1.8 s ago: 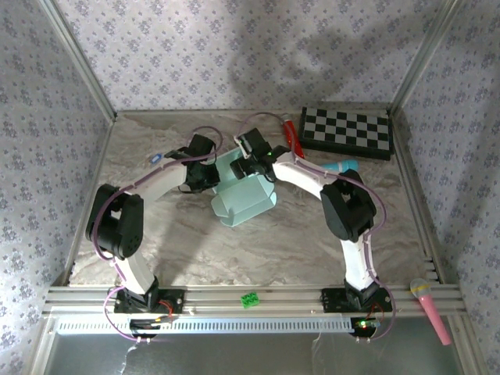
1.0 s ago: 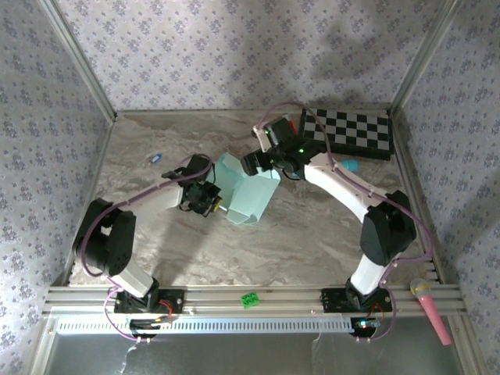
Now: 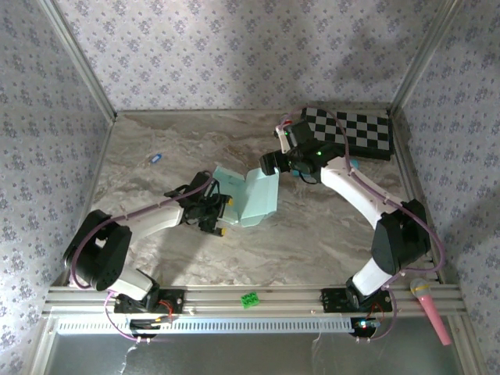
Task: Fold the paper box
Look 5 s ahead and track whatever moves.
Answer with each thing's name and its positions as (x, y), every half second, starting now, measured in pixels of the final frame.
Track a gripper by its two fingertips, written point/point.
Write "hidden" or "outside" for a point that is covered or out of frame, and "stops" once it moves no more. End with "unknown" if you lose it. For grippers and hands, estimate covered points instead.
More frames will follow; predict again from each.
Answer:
mint green paper box: (246, 196) (251, 202) (251, 201) (250, 195) (259, 190) (271, 191) (262, 198) (262, 196) (262, 196) (262, 196) (264, 193)
robot's left gripper: (225, 228)/(230, 206) (224, 227)/(231, 203) (225, 227)/(231, 205) (225, 228)/(232, 206) (225, 213)/(236, 187) (193, 195)/(214, 178) (200, 190)/(217, 188) (210, 197)/(224, 195) (218, 195)/(230, 193) (226, 203)/(236, 201) (231, 207)/(240, 205)
robot's right gripper: (267, 163)/(293, 155) (276, 181)/(296, 180) (275, 206)/(290, 212) (270, 204)/(274, 205) (280, 187)/(282, 187) (284, 171)/(286, 170) (267, 177)/(268, 173) (261, 176)/(269, 156) (297, 160)/(319, 150) (297, 213)/(316, 215) (286, 207)/(298, 211)

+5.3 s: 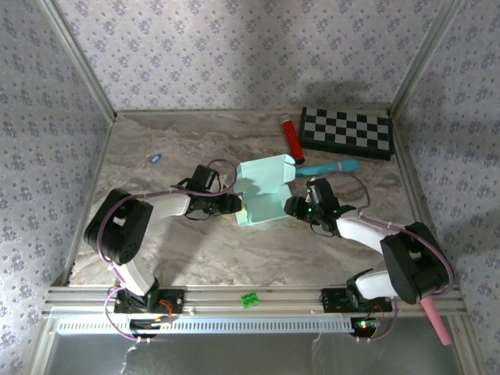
robot's left gripper: (232, 209)/(241, 207) (229, 205)/(240, 203) (227, 203)/(240, 201) (229, 206)/(242, 203) (235, 205)/(247, 201) (240, 205)/(250, 202) (241, 203)/(249, 201) (242, 204)/(253, 202) (245, 202)/(257, 200) (246, 202)/(253, 201) (243, 206)/(250, 205)
robot's right gripper: (288, 206)/(298, 211) (286, 198)/(299, 203) (287, 193)/(299, 196) (285, 197)/(294, 199) (284, 198)/(292, 201) (283, 201)/(291, 202) (286, 202)/(291, 203) stops

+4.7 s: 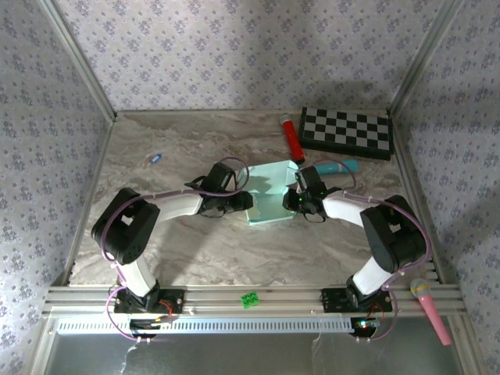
robot's right gripper: (286, 202)/(291, 204) (287, 205)/(291, 206) (286, 202)/(294, 203) (286, 200)/(292, 200) (287, 201)/(291, 201) (288, 200)/(290, 200) (286, 202)/(291, 202) (276, 198)/(290, 198) (278, 205)/(291, 205) stops

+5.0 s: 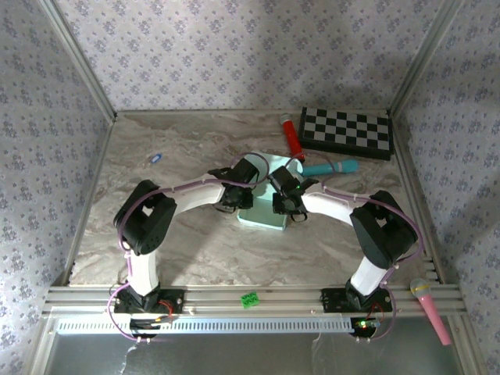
robot's left gripper: (241, 203)/(246, 203) (241, 202)/(244, 202) (242, 202)/(243, 202) (240, 203)/(245, 203) (242, 202)/(243, 202) (241, 201)/(243, 201) (237, 199)/(245, 199) (236, 195)/(245, 195) (235, 195)/(244, 195) (236, 193)/(244, 192) (234, 191)/(244, 189)

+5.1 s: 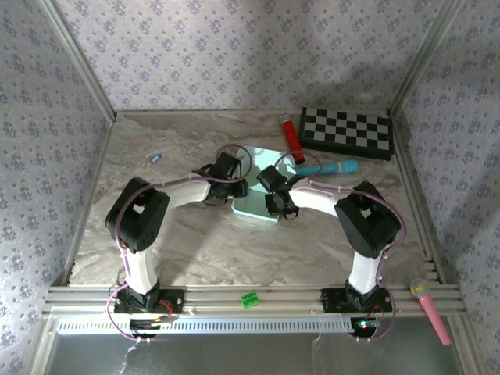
robot's left gripper: (233, 191)/(243, 190) (233, 192)/(241, 191) (232, 196)/(241, 195) (235, 196)/(238, 196) (235, 194)/(237, 194) (235, 193)/(237, 193) (234, 194)/(237, 194) (232, 194)/(235, 194) stops

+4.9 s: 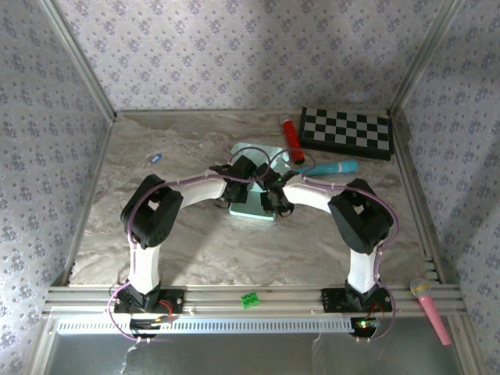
robot's left gripper: (231, 196)/(233, 196) (230, 196)/(233, 196) (225, 198)/(231, 199) (219, 202)/(231, 203) (217, 202)/(233, 202) (211, 189)/(229, 188) (157, 178)/(176, 171) (132, 165)/(141, 160) (140, 162)/(146, 159) (144, 163)/(149, 160) (146, 162)/(148, 161)
robot's right gripper: (274, 207)/(279, 207) (274, 207)/(279, 207) (272, 207)/(278, 207) (272, 207)/(278, 207) (271, 207)/(279, 207) (268, 206)/(285, 204) (271, 196)/(289, 196) (282, 198)/(300, 198) stops

